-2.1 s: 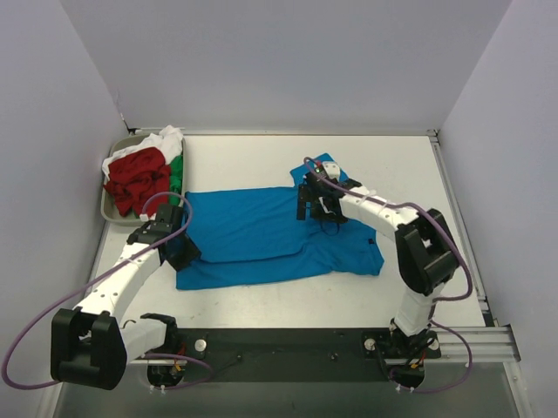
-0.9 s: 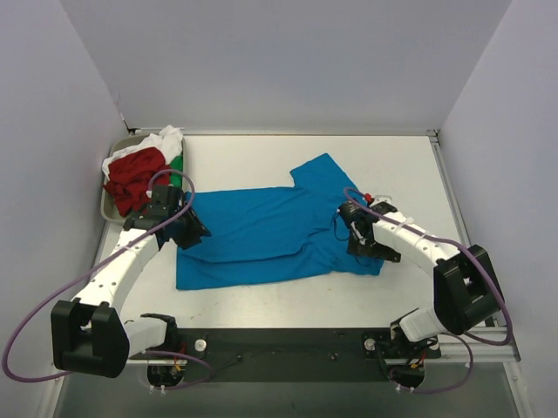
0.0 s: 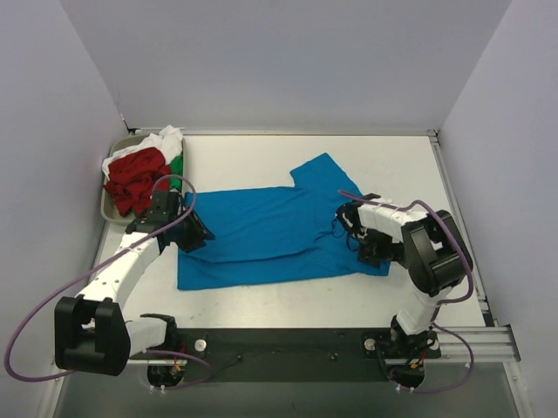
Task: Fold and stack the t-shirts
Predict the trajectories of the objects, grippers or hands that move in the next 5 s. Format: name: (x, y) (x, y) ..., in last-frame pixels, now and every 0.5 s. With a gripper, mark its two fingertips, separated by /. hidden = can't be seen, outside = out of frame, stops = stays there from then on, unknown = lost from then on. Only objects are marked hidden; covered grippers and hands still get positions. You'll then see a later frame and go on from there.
blue t-shirt: (282, 230) (294, 233) stops
left gripper: (187, 252)/(214, 238) (187, 252)/(213, 238) (181, 252)/(207, 238) (172, 267)/(197, 252) (169, 279)/(194, 262) (169, 279)/(194, 262) (169, 279)/(194, 262) (169, 279)/(194, 262) (169, 278)/(194, 262) (172, 275)/(197, 259) (184, 274)/(207, 258)
right gripper: (362, 261)/(401, 265) (376, 257)/(405, 262) (319, 243)/(358, 244) (269, 257)/(306, 251) (256, 273)/(292, 265) (253, 261)/(288, 254) (245, 256)/(281, 248) (235, 257)/(271, 247) (233, 255)/(269, 245) (242, 262)/(277, 252) (261, 267)/(294, 259)

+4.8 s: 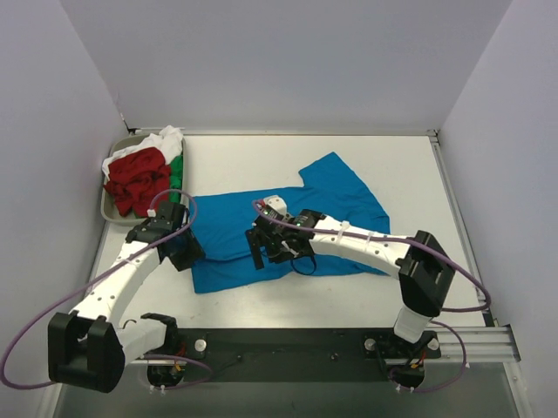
left gripper: (180, 271)/(205, 256) (191, 280)/(211, 264) (191, 286)/(210, 272) (180, 292)/(200, 273) (176, 289)/(205, 263) (173, 281)/(208, 253) (173, 281)/(208, 253) (175, 271)/(211, 245) (189, 233)/(223, 212) (198, 217)/(231, 198) (206, 219)/(239, 202)
right gripper: (259, 268)/(292, 259) (266, 265)/(299, 257) (270, 267)/(302, 259) (271, 268)/(303, 260) (269, 265)/(301, 257) (265, 262)/(297, 254) (266, 253)/(300, 245) (271, 237)/(306, 231) (331, 185)/(366, 195) (344, 183)/(379, 196) (339, 198)/(373, 210)

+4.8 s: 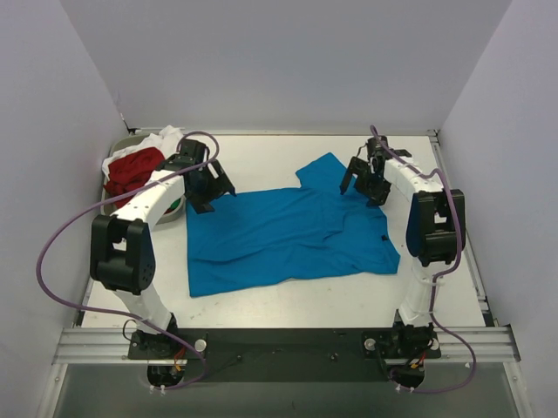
left gripper: (202, 213)/(235, 194) (215, 233)/(248, 220) (215, 248)/(251, 239) (214, 257)/(250, 250) (209, 260)/(246, 253) (207, 259)/(245, 250) (207, 261)/(245, 254) (216, 265)/(254, 261) (228, 273)/(266, 269) (218, 281)/(257, 273) (219, 282)/(258, 275)
right gripper: (342, 192)/(375, 206) (332, 212)/(368, 220) (336, 237)/(375, 242) (342, 256)/(384, 260) (340, 263)/(383, 269) (338, 286)/(382, 286) (335, 293)/(380, 293) (323, 273)/(364, 273) (318, 281)/(359, 279) (328, 286)/(368, 288) (322, 288)/(362, 292)

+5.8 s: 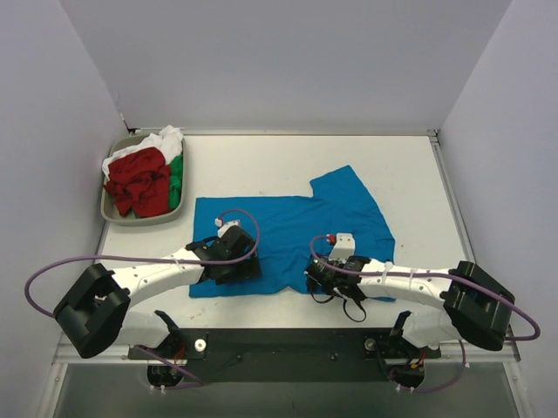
blue t-shirt: (296, 241) (289, 252) (291, 264) stops
left gripper: (221, 285)/(259, 277) (202, 303)/(243, 295) (198, 305)/(239, 296) (201, 256)/(236, 244) (186, 234)/(220, 218) (180, 227)/(212, 210) (185, 224)/(213, 211) (189, 222)/(210, 212) (193, 221)/(207, 213) (197, 220)/(206, 215) (199, 218)/(205, 214)
right gripper: (312, 291)/(352, 299) (310, 303)/(356, 310) (310, 322)/(356, 328) (322, 262)/(363, 273) (343, 219)/(382, 234) (352, 204)/(391, 219) (351, 207)/(390, 221) (350, 208)/(389, 222) (348, 207)/(387, 220) (340, 195)/(377, 207) (334, 184)/(369, 195)

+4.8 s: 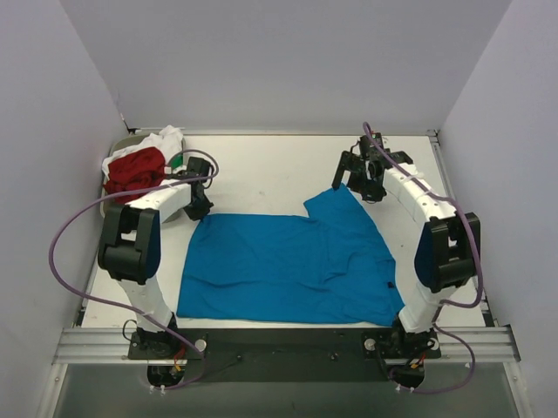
blue t-shirt: (291, 264) (291, 264) (291, 264) (291, 264) (291, 264) (291, 264) (291, 264) (291, 265) (291, 267) (291, 271) (290, 275)
left gripper: (199, 219)/(205, 216) (200, 215)/(206, 212) (198, 221)/(204, 218) (198, 222)/(204, 219) (198, 223)/(204, 219) (198, 226)/(204, 223) (197, 226)/(203, 222) (194, 222)/(201, 219) (193, 223)/(199, 220) (186, 228)/(192, 224) (181, 234)/(187, 229)
right gripper: (336, 188)/(371, 199) (332, 179)/(365, 189) (331, 180)/(360, 189) (338, 183)/(354, 187) (342, 185)/(349, 187) (341, 187)/(347, 189) (342, 190)/(348, 191) (353, 191)/(359, 192) (366, 201)/(372, 203) (379, 219)/(384, 222) (388, 237)/(393, 241)

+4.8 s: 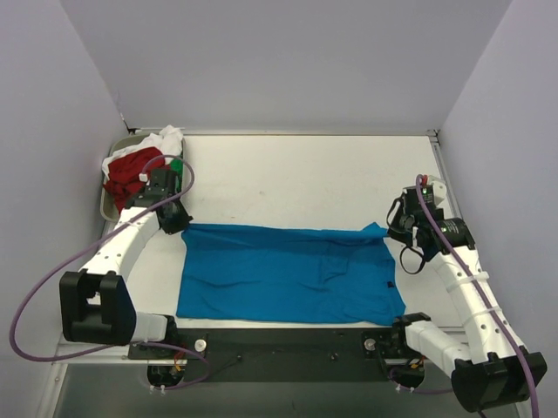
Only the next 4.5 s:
blue t-shirt: (290, 274) (291, 278) (291, 282) stops
left gripper: (181, 232)/(187, 227) (181, 239)/(187, 235) (181, 247)/(187, 243) (179, 255)/(188, 250) (169, 259)/(193, 248) (164, 260)/(198, 245) (169, 257)/(201, 243) (178, 261)/(203, 252) (183, 262)/(202, 255) (184, 254)/(204, 247)
right gripper: (388, 232)/(392, 236) (389, 249)/(394, 254) (391, 267)/(395, 272) (391, 283)/(397, 288) (382, 286)/(397, 294) (363, 277)/(387, 287) (334, 259)/(361, 266) (326, 262)/(351, 266) (327, 269)/(350, 273) (326, 271)/(349, 275)

